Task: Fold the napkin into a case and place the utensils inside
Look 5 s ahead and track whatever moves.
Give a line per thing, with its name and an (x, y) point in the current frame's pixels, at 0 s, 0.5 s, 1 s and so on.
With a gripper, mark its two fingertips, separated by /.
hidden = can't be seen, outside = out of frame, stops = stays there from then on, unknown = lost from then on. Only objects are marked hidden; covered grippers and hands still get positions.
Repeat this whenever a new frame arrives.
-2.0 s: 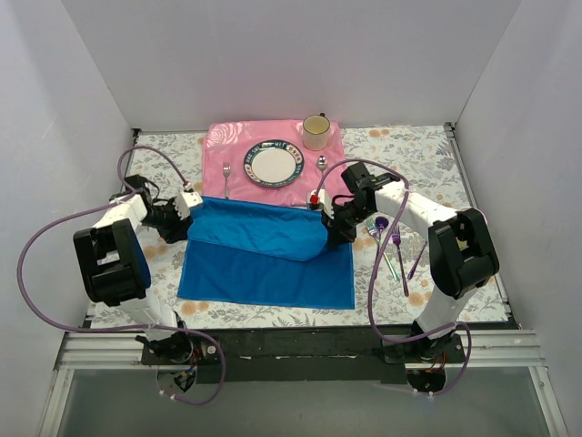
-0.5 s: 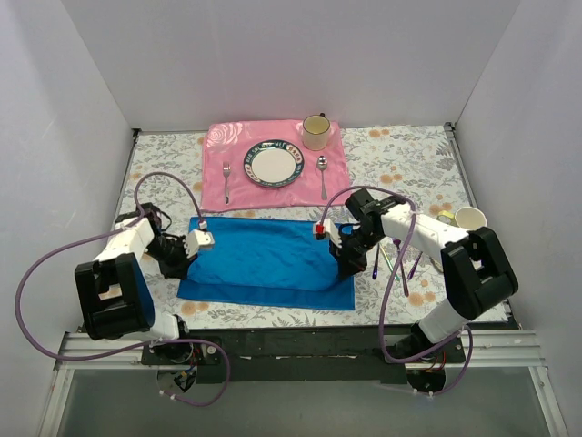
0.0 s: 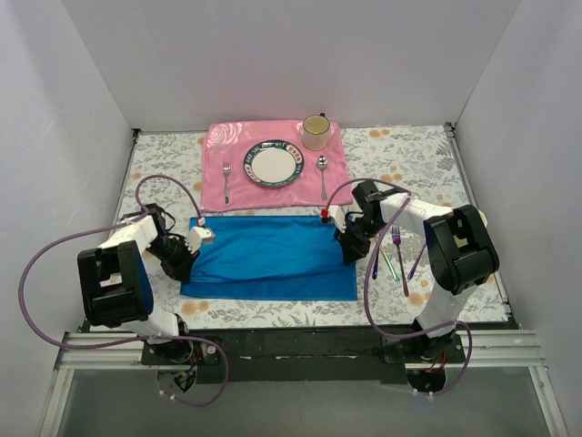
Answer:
blue cloth napkin: (270, 259) (278, 249) (277, 250) stops
robot's left gripper: (188, 280)/(189, 281) (203, 268)/(204, 270) (188, 253)/(188, 255) (187, 280)/(188, 281) (187, 279)/(187, 281) (187, 278)/(187, 280) (187, 278)/(189, 283) (188, 260)/(192, 269) stops
robot's right gripper: (345, 263)/(345, 263) (350, 250)/(350, 250) (341, 254)/(341, 254) (350, 275)/(350, 275) (348, 277)/(348, 277) (350, 279)/(350, 279) (351, 284)/(352, 276) (347, 274)/(349, 265) (352, 291)/(353, 279) stops

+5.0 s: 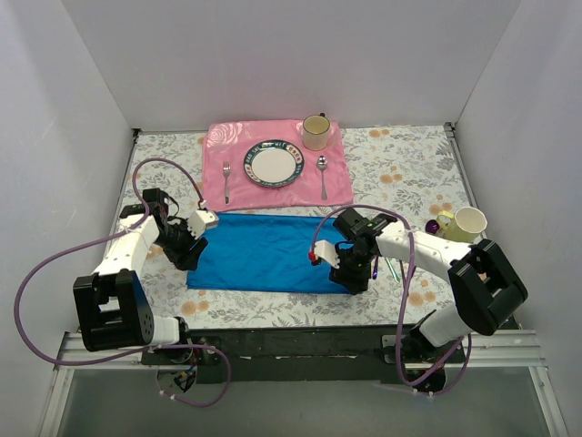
blue cloth napkin: (275, 253) (275, 253) (275, 253) (275, 253) (275, 253) (275, 253) (275, 254) (276, 254) (276, 254) (275, 258) (275, 265)
robot's left gripper: (189, 258)/(196, 268) (189, 259)/(196, 269) (189, 259)/(196, 269) (189, 259)/(196, 269) (189, 258)/(196, 269) (189, 258)/(196, 268) (190, 264)/(196, 271) (193, 261)/(198, 269) (197, 271)/(200, 277) (195, 278)/(197, 284) (196, 276)/(200, 287)

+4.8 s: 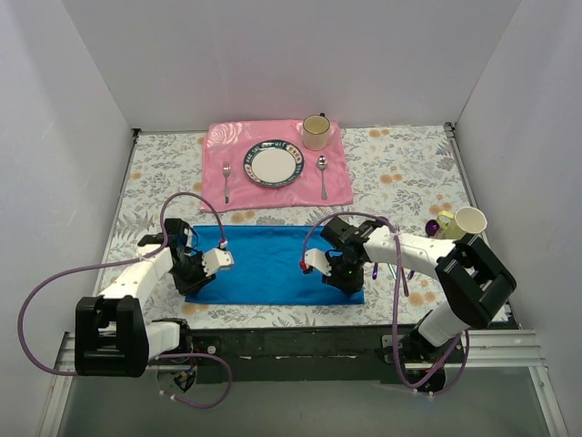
robot's left gripper: (194, 287)/(196, 294) (206, 185)/(226, 209) (248, 208)/(260, 207) (272, 230)/(280, 215) (269, 229)/(277, 214) (247, 225)/(253, 208) (220, 225)/(225, 208) (215, 211)/(221, 200) (225, 231)/(235, 214) stops
robot's right gripper: (347, 295)/(347, 292) (319, 206)/(334, 181) (287, 214)/(299, 207) (270, 227)/(280, 228) (278, 234)/(289, 239) (280, 234)/(290, 239) (280, 234)/(290, 239) (275, 233)/(286, 236) (239, 220)/(249, 227) (240, 221)/(249, 231) (256, 221)/(263, 232)

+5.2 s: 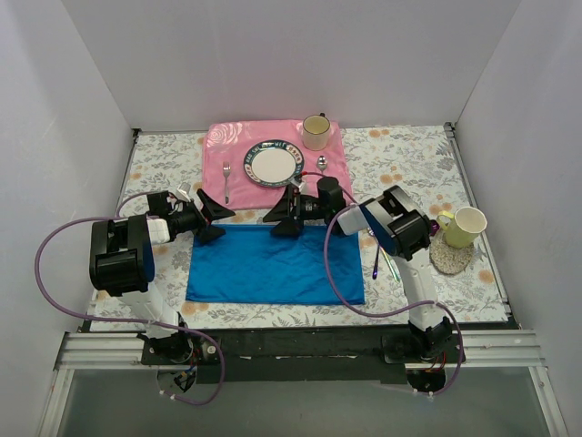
robot's left gripper: (223, 231)/(234, 213) (222, 231)/(233, 212) (221, 230)/(232, 211) (220, 228)/(231, 210) (219, 227)/(231, 209) (203, 184)/(223, 179) (189, 247)/(198, 248) (185, 261)/(195, 263) (189, 258)/(198, 259) (197, 258)/(199, 259) (210, 241)/(212, 242)
robot's right gripper: (264, 219)/(271, 231) (281, 218)/(288, 230) (300, 218)/(307, 228) (318, 221)/(325, 230) (324, 222)/(331, 231) (316, 208)/(323, 211) (333, 240)/(344, 240) (349, 248)/(362, 247) (353, 255)/(364, 253) (354, 259)/(362, 258) (353, 260)/(358, 260)

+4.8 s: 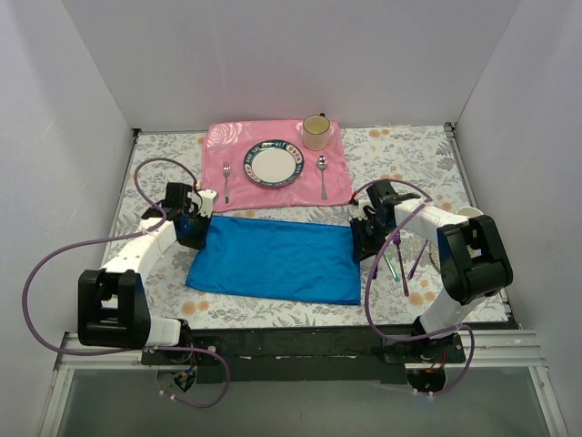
blue cloth napkin: (277, 260) (293, 260) (307, 262) (313, 263) (313, 262) (313, 262) (313, 262) (313, 263) (312, 272) (309, 270) (288, 260)
robot's left gripper: (204, 246)/(205, 246) (252, 235)/(253, 236) (317, 250)/(318, 250) (329, 252)/(344, 258) (262, 228)/(275, 231) (264, 261)/(276, 261) (270, 264)/(282, 264) (277, 253)/(287, 277) (279, 274)/(280, 302) (263, 251)/(264, 277) (241, 216)/(246, 244)
robot's right gripper: (353, 260)/(359, 259) (354, 261)/(355, 261) (353, 261)/(353, 261) (352, 262)/(352, 262) (356, 260)/(360, 259) (351, 236)/(368, 232) (339, 223)/(355, 216) (337, 233)/(348, 228) (338, 249)/(348, 245) (336, 263)/(346, 260) (321, 269)/(332, 266)

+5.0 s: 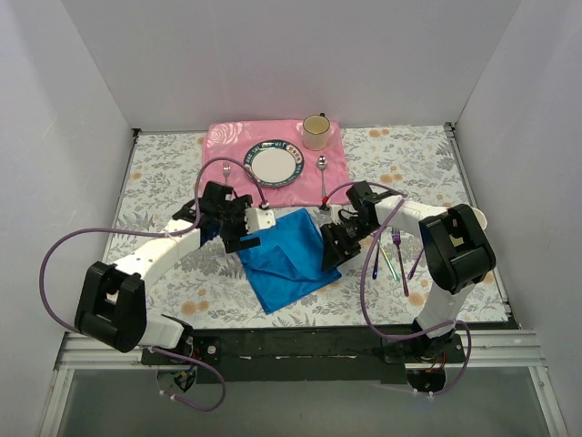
robot's left gripper: (241, 216)/(246, 243) (282, 233)/(284, 251) (297, 247)/(300, 260) (294, 255)/(296, 266) (282, 270)/(284, 282) (277, 273)/(281, 292) (290, 273)/(295, 291) (294, 276)/(298, 292) (293, 282)/(295, 291) (294, 287)/(294, 289) (300, 289)/(300, 291)
robot's right gripper: (322, 269)/(332, 266) (329, 259)/(335, 258) (331, 261)/(331, 261) (333, 264)/(333, 264) (333, 264)/(333, 264) (333, 265)/(333, 265) (333, 265)/(333, 265) (333, 265)/(333, 265) (332, 265)/(332, 265) (332, 265)/(333, 265) (327, 260)/(337, 260)

